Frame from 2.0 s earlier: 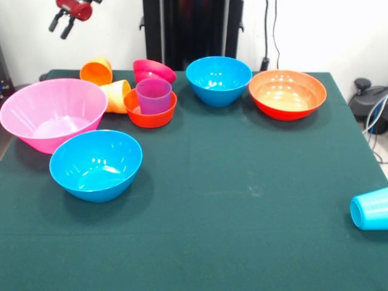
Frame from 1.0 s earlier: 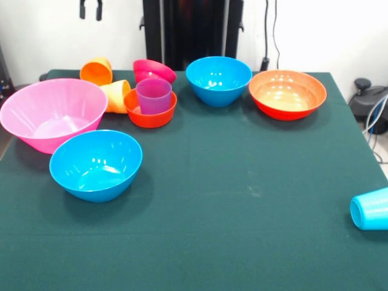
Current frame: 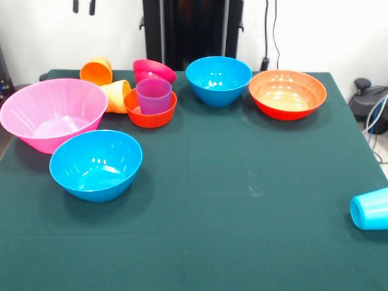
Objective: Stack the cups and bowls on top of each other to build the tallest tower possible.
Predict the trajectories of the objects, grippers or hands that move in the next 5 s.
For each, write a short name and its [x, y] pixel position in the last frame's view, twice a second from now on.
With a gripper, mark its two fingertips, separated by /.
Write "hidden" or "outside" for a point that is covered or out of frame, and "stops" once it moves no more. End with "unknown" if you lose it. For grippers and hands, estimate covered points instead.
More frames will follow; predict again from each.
gripper: [90, 13]/[78, 11] [90, 12]/[79, 10] [90, 12]/[79, 9] [90, 12]/[79, 9] [90, 11]/[79, 9] [90, 11]/[79, 9] [91, 9]/[81, 7] [100, 9]/[91, 7] [106, 16]/[98, 13] [112, 20]/[105, 18] [115, 25]/[108, 23]

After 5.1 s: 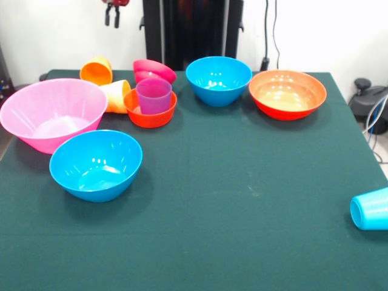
gripper: [115, 26]/[108, 25] [118, 34]/[111, 32] [126, 43]/[119, 42] [128, 46]/[119, 45] [137, 53]/[126, 53] [140, 53]/[129, 54] [142, 55]/[131, 56] [137, 49]/[125, 49] [133, 60]/[122, 59] [141, 75]/[131, 74] [139, 76]/[129, 74]

